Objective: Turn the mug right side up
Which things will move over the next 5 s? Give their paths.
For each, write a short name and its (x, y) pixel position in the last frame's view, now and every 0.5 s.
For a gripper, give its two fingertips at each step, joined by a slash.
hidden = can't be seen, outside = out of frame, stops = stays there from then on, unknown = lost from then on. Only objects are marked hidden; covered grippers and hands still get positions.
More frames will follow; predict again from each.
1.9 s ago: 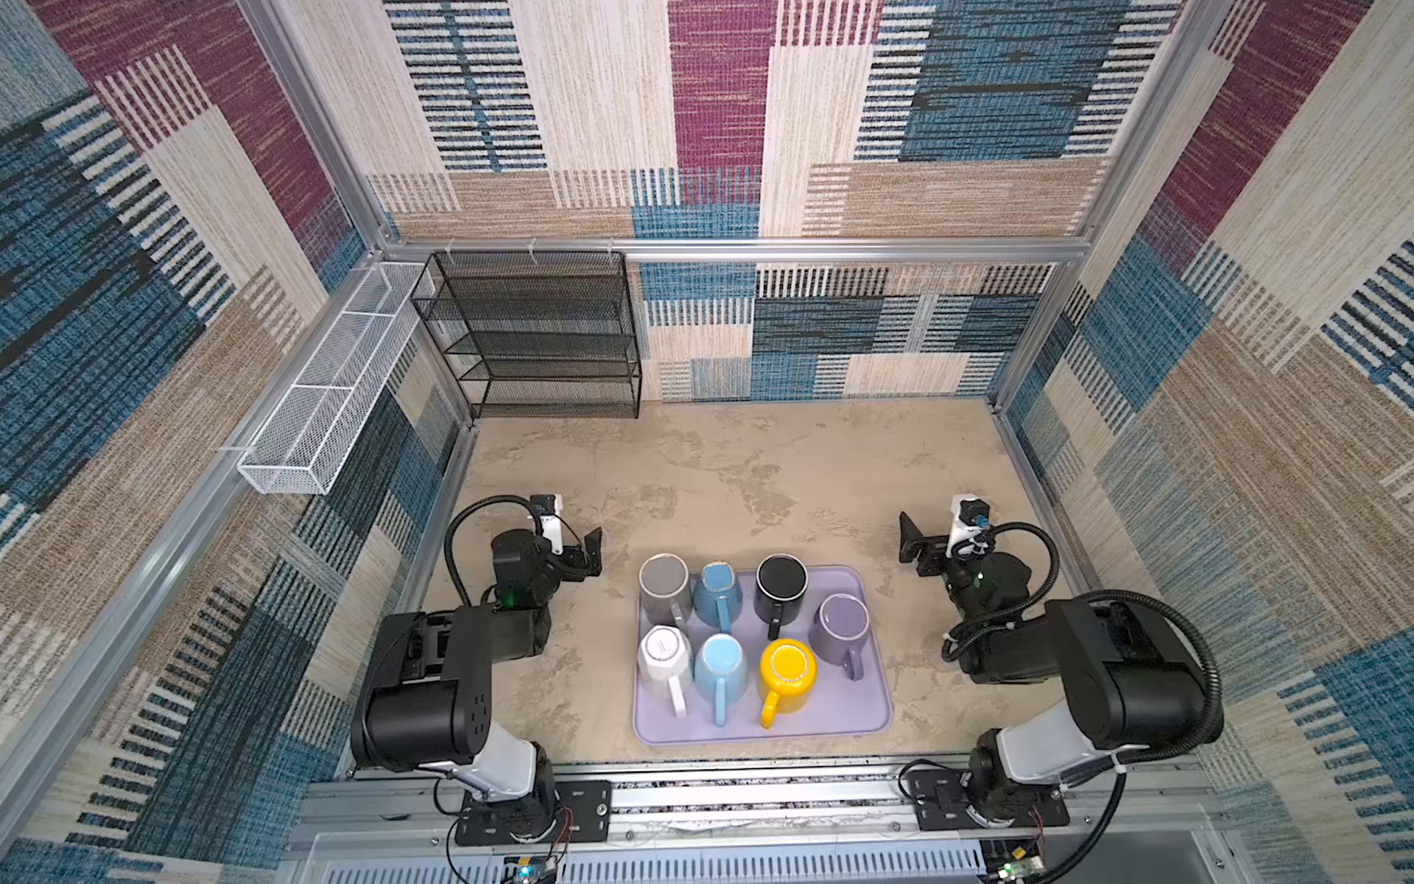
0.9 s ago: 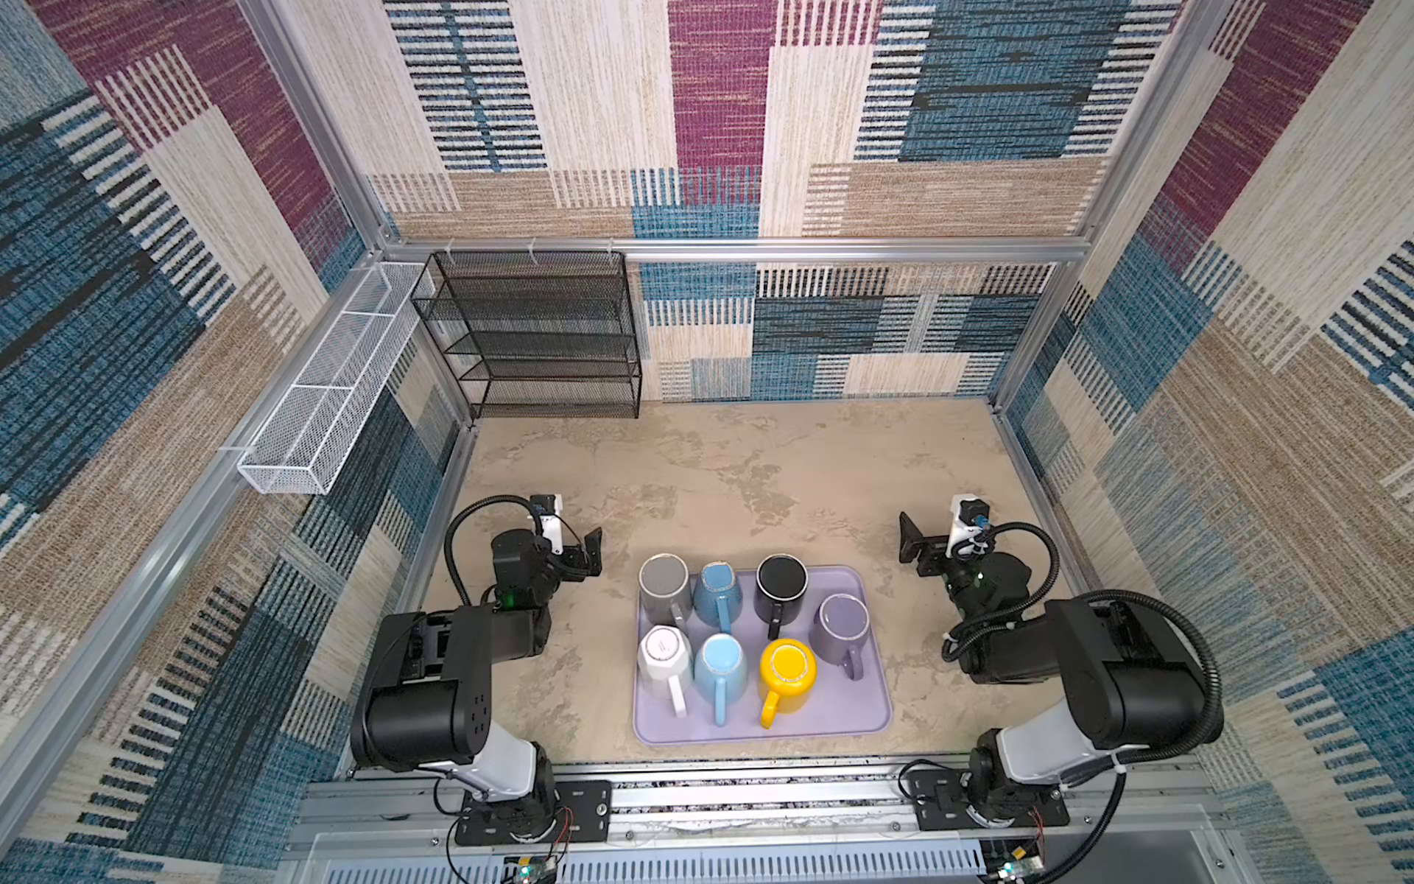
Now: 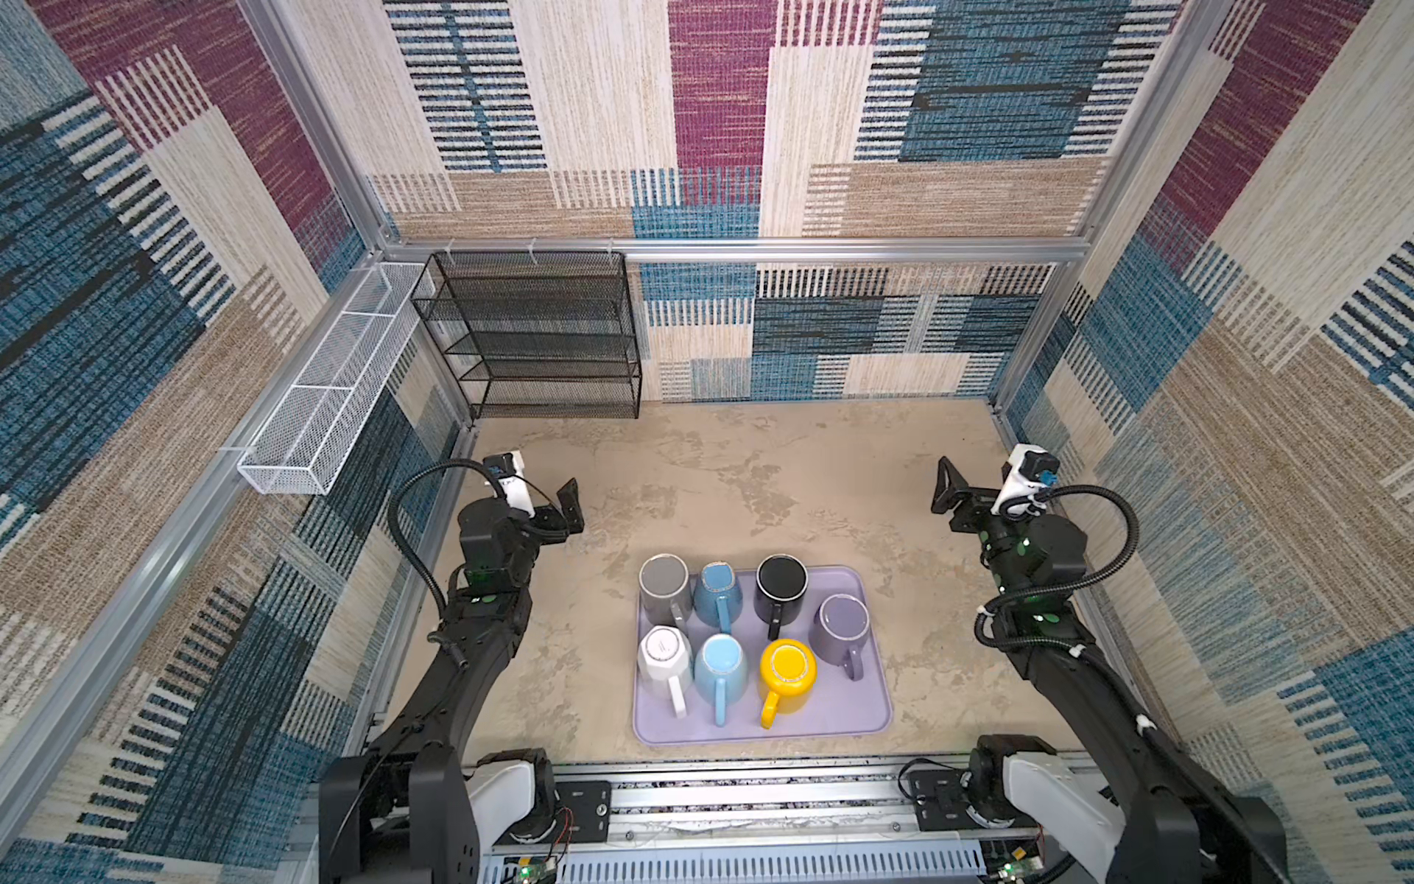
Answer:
purple mug: (840, 630) (840, 630) (840, 630) (840, 630) (840, 628) (840, 625) (840, 623) (844, 618) (840, 608) (843, 550) (820, 482)
robot's left gripper: (518, 490)/(575, 483) (581, 490)/(637, 492) (575, 501)/(633, 500) (577, 502)/(635, 501) (580, 505)/(638, 504) (579, 505)/(637, 505) (580, 507)/(638, 506) (580, 510)/(638, 509) (576, 504)/(635, 501) (591, 500)/(647, 497) (613, 505)/(664, 503)
robot's right gripper: (942, 460)/(1001, 466) (888, 483)/(942, 485) (851, 555)/(905, 556) (842, 638)/(888, 638) (837, 654)/(869, 655) (840, 656)/(864, 656) (845, 654)/(859, 654) (847, 650)/(857, 650) (846, 644)/(855, 644) (844, 587)/(853, 586) (825, 508)/(833, 508)

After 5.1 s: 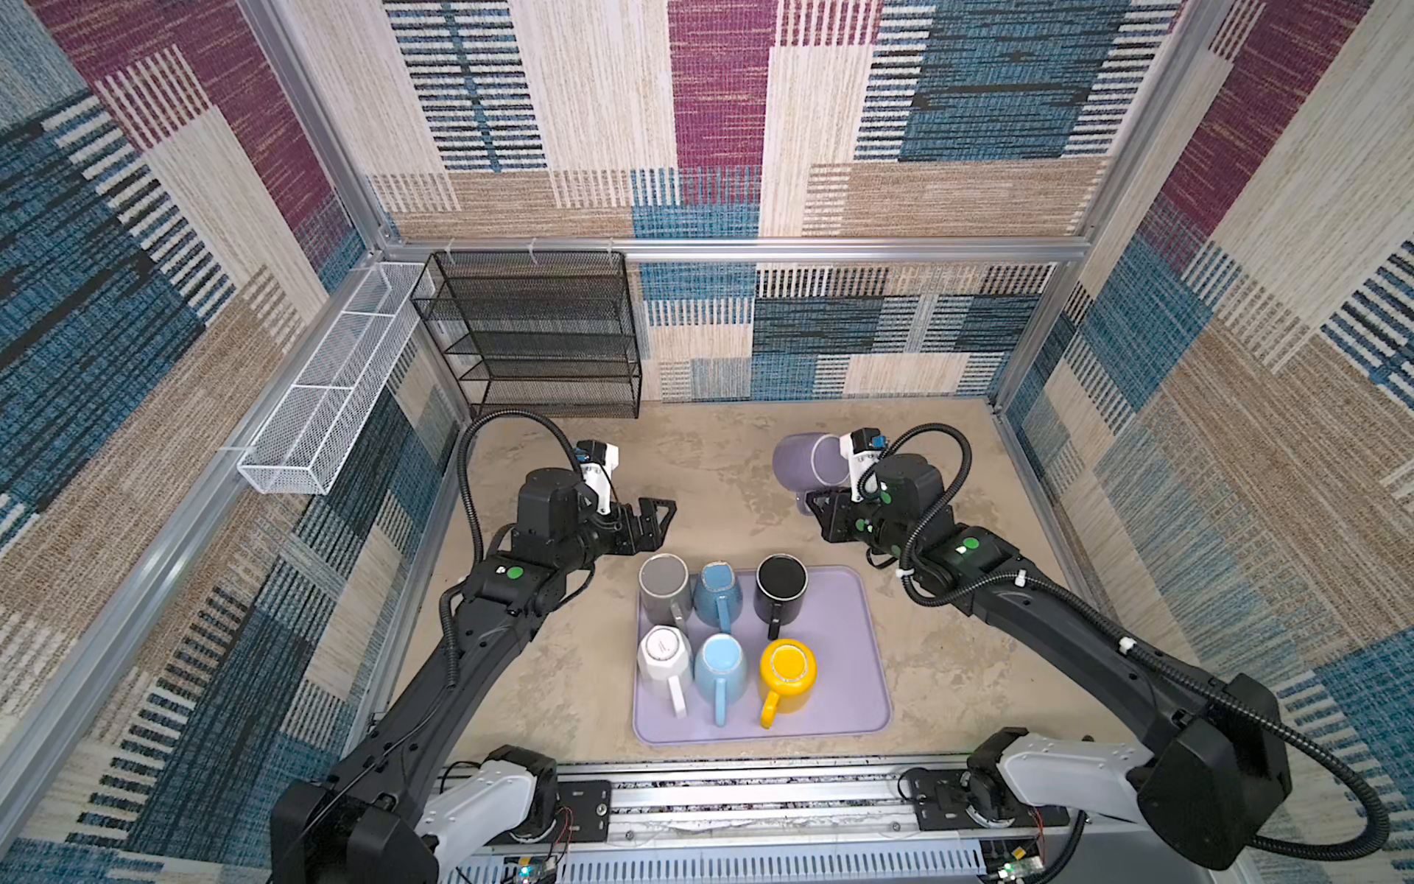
purple mug: (811, 464) (766, 452) (742, 451) (722, 453) (714, 453) (714, 451) (714, 451) (700, 453) (680, 457) (643, 466) hidden
robot's left gripper: (627, 507)/(674, 506) (673, 505)/(703, 514) (696, 497)/(710, 507) (711, 490)/(718, 500) (716, 494)/(719, 499) (716, 494)/(717, 495) (714, 492)/(715, 493) (707, 488)/(708, 488) (675, 494)/(678, 494) (623, 503)/(626, 503) (601, 512)/(604, 512)
robot's right gripper: (807, 497)/(815, 497) (763, 482)/(767, 480) (748, 490)/(749, 487) (730, 495)/(730, 491) (719, 494)/(719, 490) (719, 494)/(719, 490) (718, 496)/(719, 485) (727, 501)/(732, 487) (754, 497)/(764, 487) (768, 499)/(780, 492) (772, 504)/(783, 497)

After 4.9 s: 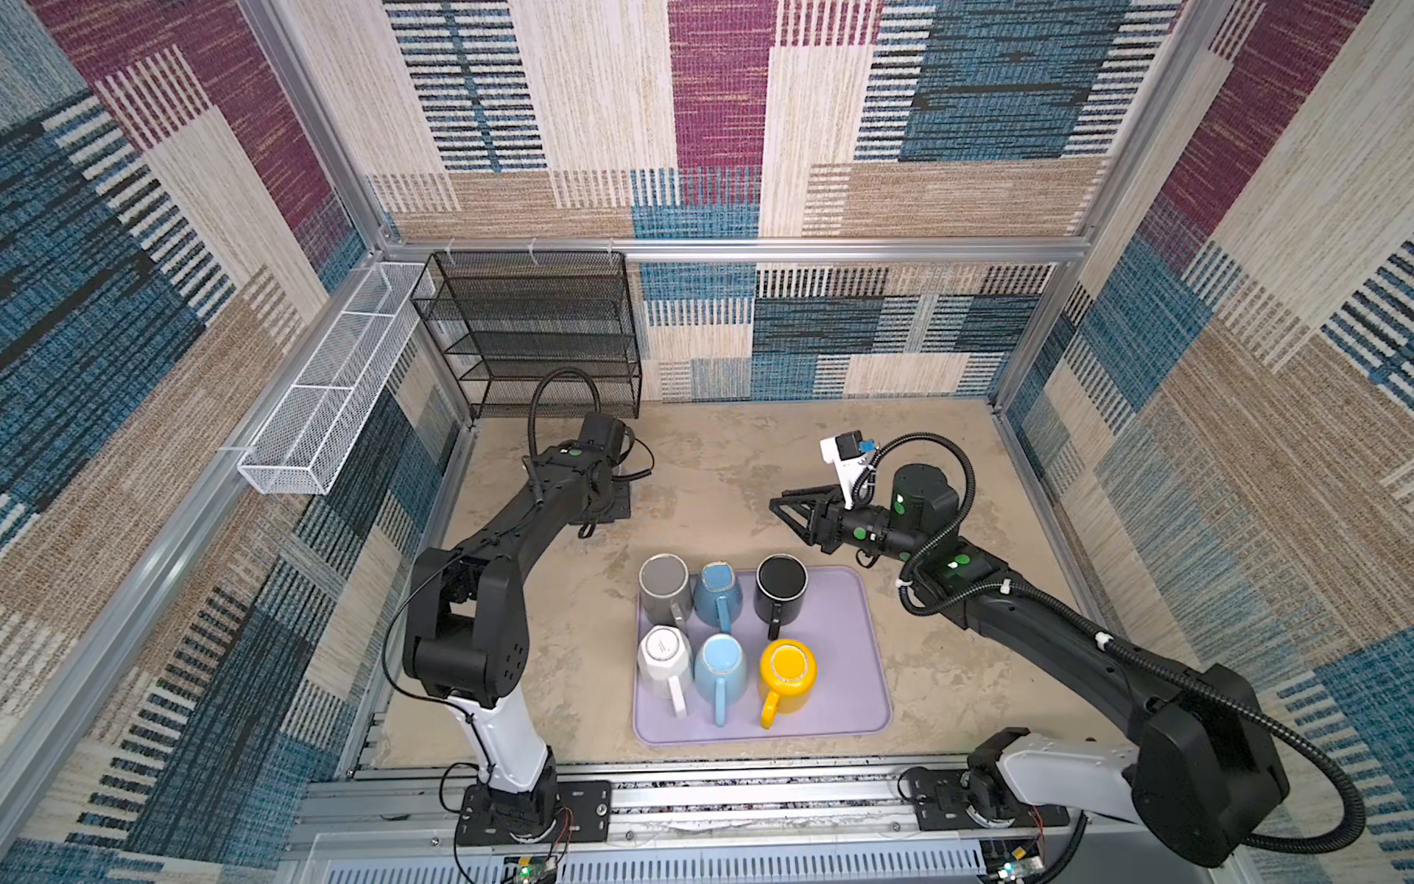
robot's left gripper: (602, 511)/(605, 511) (602, 516)/(604, 516) (600, 515)/(603, 515) (599, 513)/(603, 514) (596, 515)/(609, 516) (588, 502)/(604, 502) (600, 521)/(615, 519) (617, 516)/(632, 514) stops
robot's right gripper: (771, 503)/(783, 497) (772, 505)/(784, 499) (772, 505)/(784, 498) (772, 505)/(785, 498) (773, 506)/(787, 499) (782, 514)/(801, 508) (781, 563)/(811, 560) (774, 597)/(810, 596) (764, 607)/(801, 606) (782, 609)/(812, 607) (798, 605)/(820, 603)

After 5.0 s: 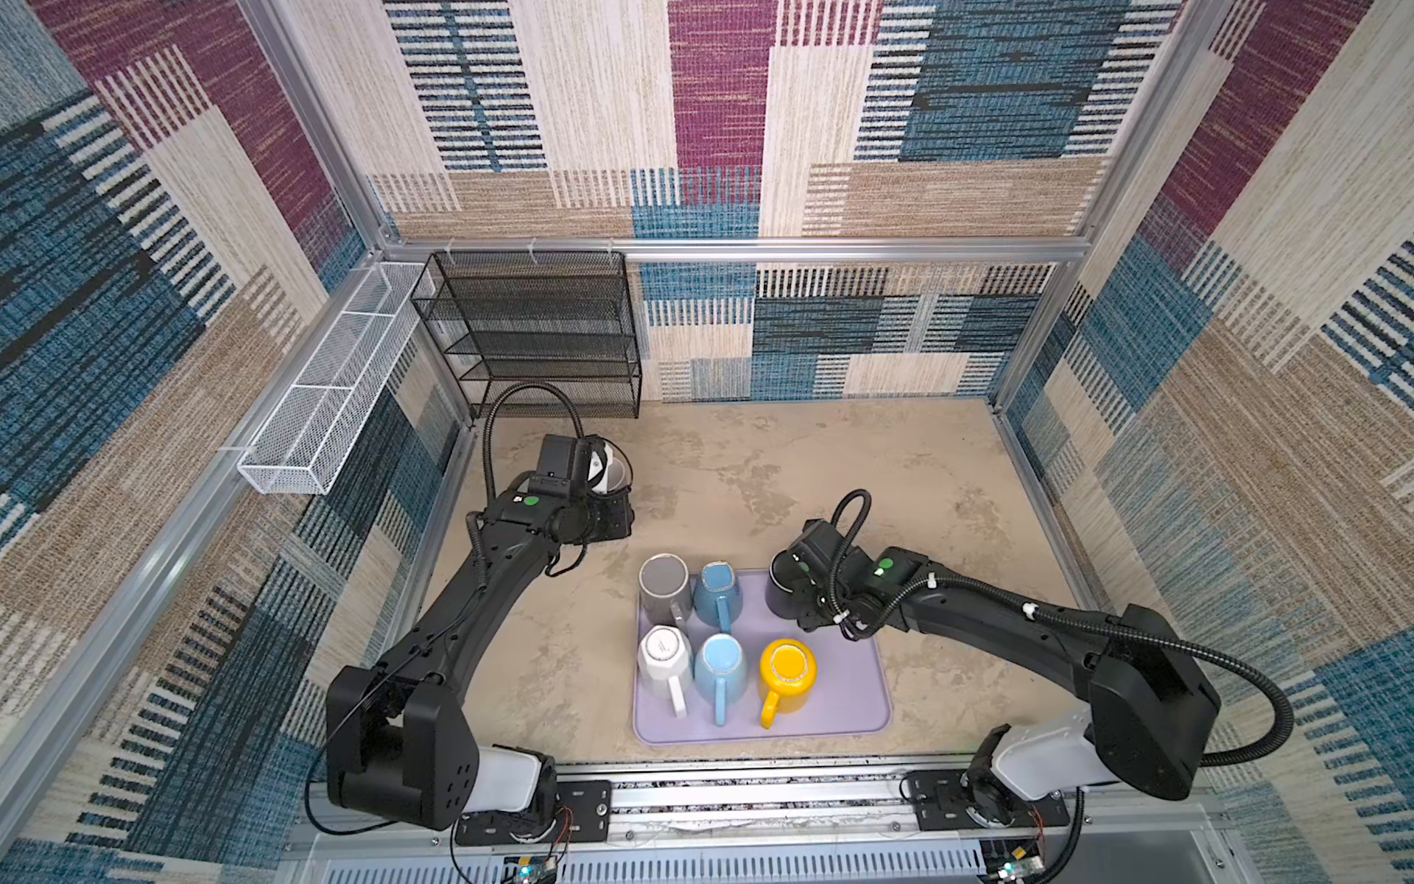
black mug: (791, 586) (791, 583) (791, 581) (795, 572) (787, 530) (779, 487) (747, 453) (729, 438) stops
robot's left gripper: (620, 518)/(634, 516) (620, 519)/(634, 517) (620, 517)/(634, 515) (619, 515)/(634, 513) (619, 513)/(633, 511) (633, 515)/(646, 513) (661, 503)/(675, 501) (681, 492)/(692, 493) (704, 489)/(713, 493) (720, 480)/(727, 486) (724, 473)/(730, 479)
robot's right gripper: (798, 605)/(819, 603) (799, 603)/(814, 601) (803, 599)/(812, 598) (806, 593)/(815, 591) (807, 554)/(816, 553) (788, 514)/(796, 513) (759, 483)/(763, 481) (745, 469)/(747, 467) stops

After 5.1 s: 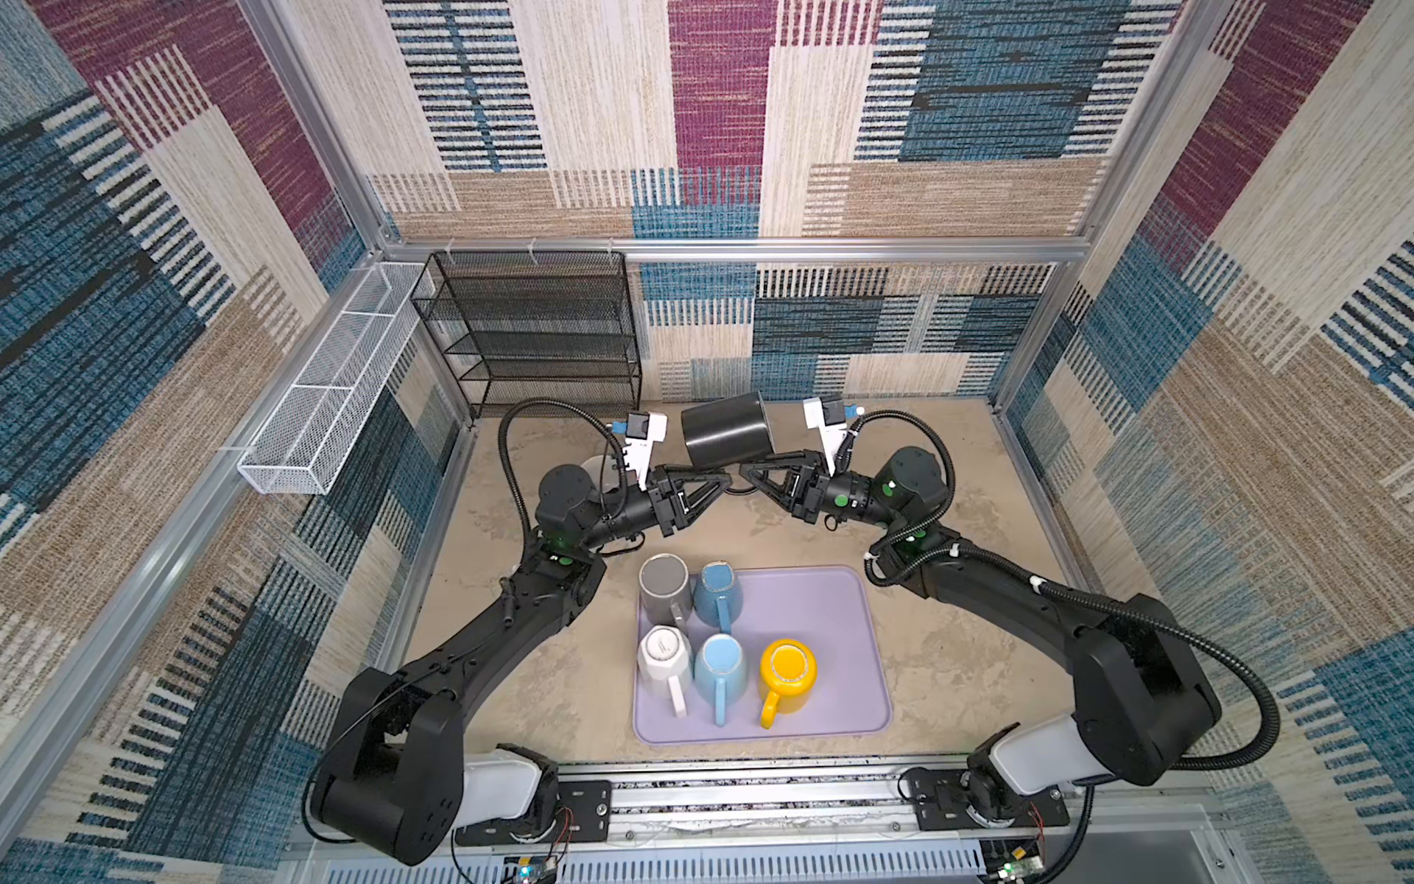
black mug: (725, 433) (722, 433) (722, 433) (722, 435) (721, 441) (718, 451) (683, 457) (657, 465) (652, 471) hidden hidden
robot's left gripper: (724, 473)/(730, 478) (726, 472)/(730, 477) (726, 473)/(728, 475) (726, 475)/(727, 477) (723, 480)/(725, 482) (715, 491)/(718, 492) (675, 494)/(680, 493) (649, 499)/(655, 498) stops
robot's right gripper: (740, 469)/(741, 466) (734, 471)/(735, 467) (732, 472)/(732, 468) (730, 475)/(730, 468) (733, 485)/(736, 474) (751, 492)/(761, 484) (768, 497)/(781, 492) (773, 502)/(786, 498) stops

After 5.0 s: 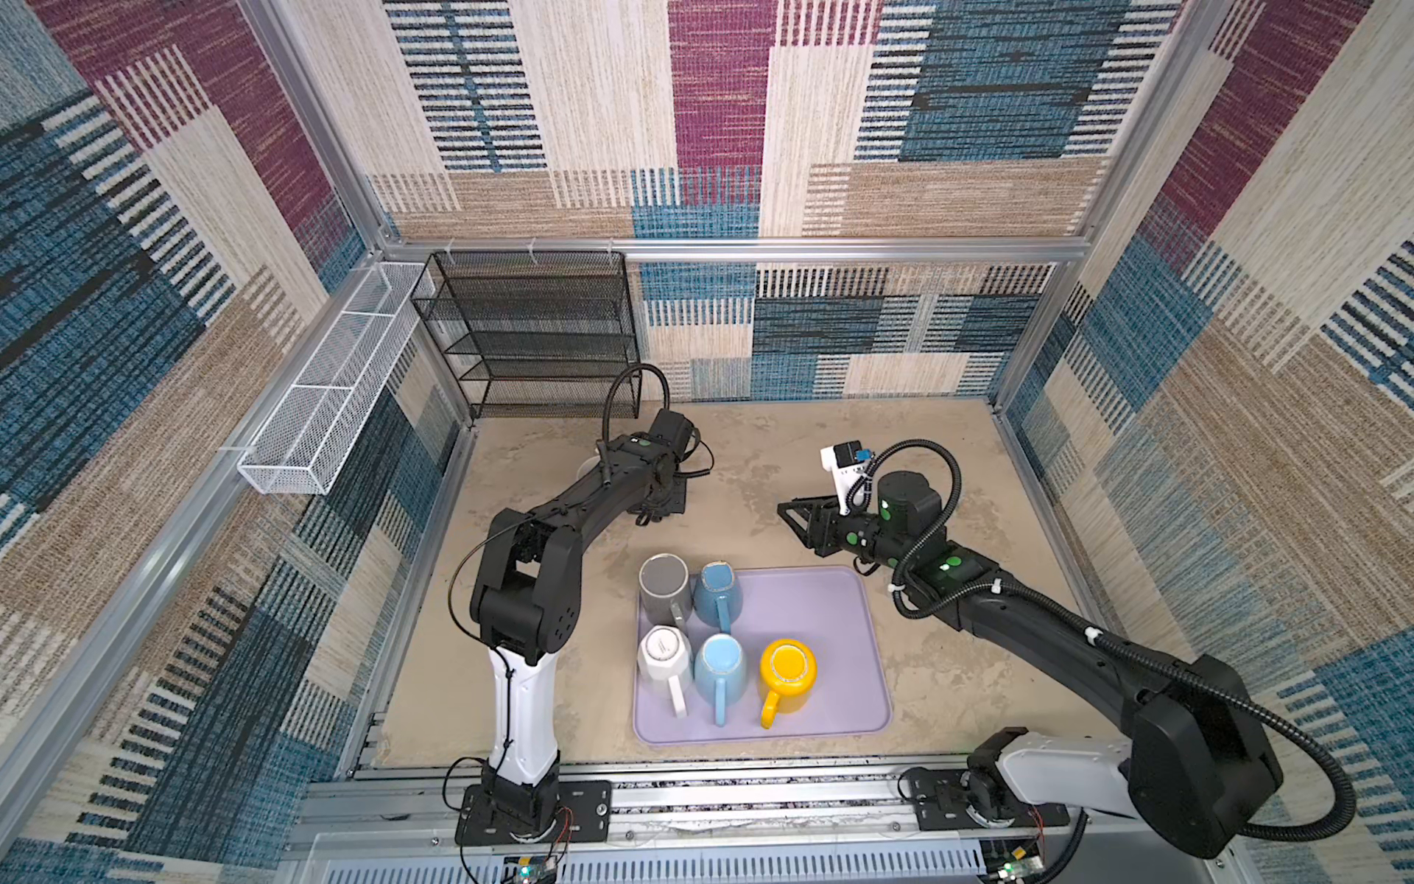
robot's right gripper: (779, 508)/(792, 505) (779, 508)/(793, 504) (779, 509)/(793, 505) (781, 511)/(795, 507) (782, 510)/(797, 506) (783, 511)/(799, 507) (783, 518)/(799, 514) (756, 555)/(773, 549) (727, 591)/(750, 584) (714, 604)/(745, 595) (729, 601)/(753, 594)

